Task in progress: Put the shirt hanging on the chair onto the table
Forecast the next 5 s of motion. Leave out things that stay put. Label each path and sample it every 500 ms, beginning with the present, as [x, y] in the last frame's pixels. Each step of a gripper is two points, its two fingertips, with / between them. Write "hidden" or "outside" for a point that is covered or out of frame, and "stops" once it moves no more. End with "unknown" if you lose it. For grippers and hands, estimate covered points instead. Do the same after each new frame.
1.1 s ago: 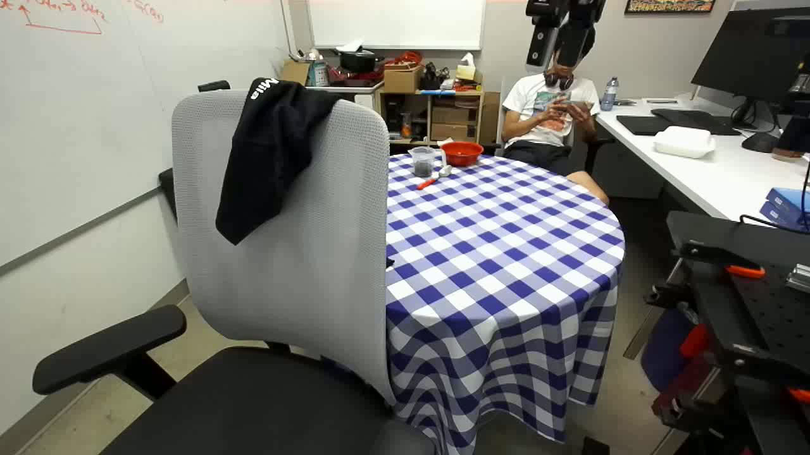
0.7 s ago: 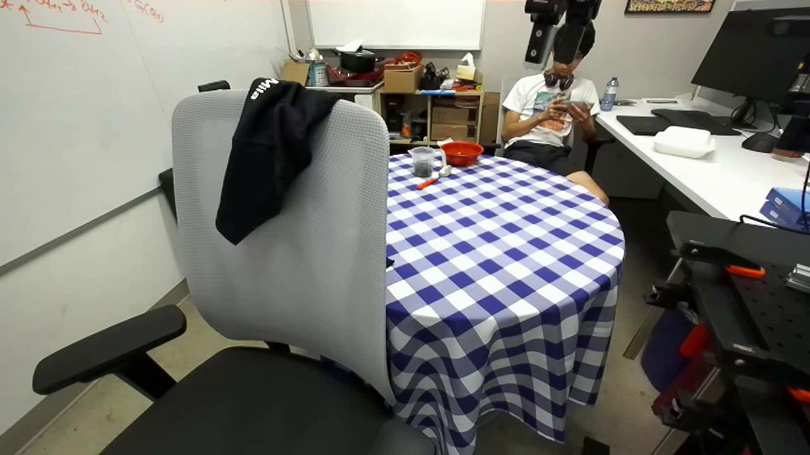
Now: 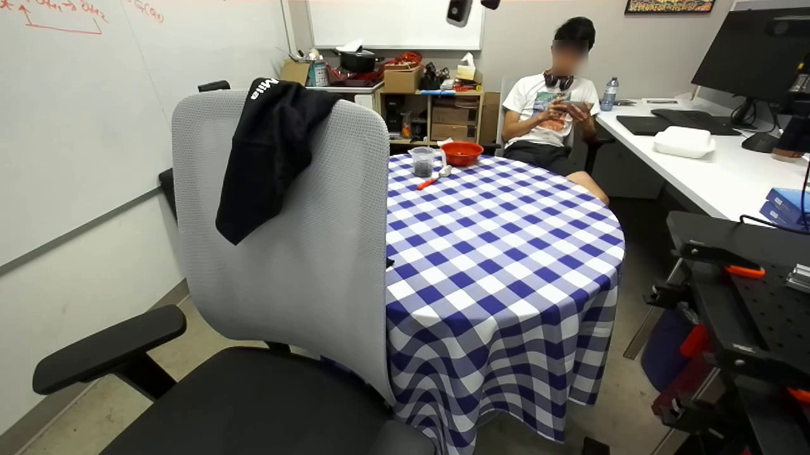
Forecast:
black shirt: [278, 157] [278, 157] [278, 157] [278, 157] [278, 157] [278, 158] [278, 159] [277, 147] [308, 99] [368, 107] [434, 140]
gripper: [485, 7]/[453, 24] outside [346, 7]/[298, 36] [305, 44]/[261, 82] [301, 78]/[264, 119] [296, 97]/[269, 126] [288, 113]/[282, 120] [260, 97]/[258, 98] outside outside outside

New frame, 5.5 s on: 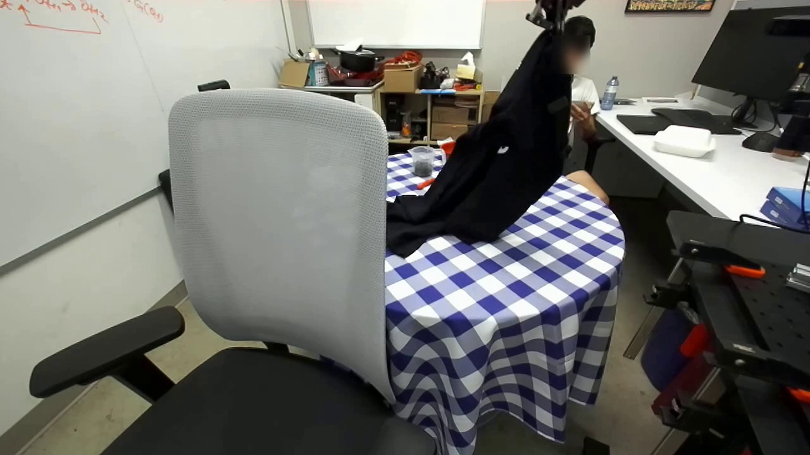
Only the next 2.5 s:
black shirt: [496, 171] [508, 195] [520, 219] stops
gripper: [556, 34]/[555, 35] [637, 69]/[632, 73] [662, 60]/[633, 77] [633, 73]/[595, 85] [545, 85]/[511, 87] [532, 94]/[514, 97]

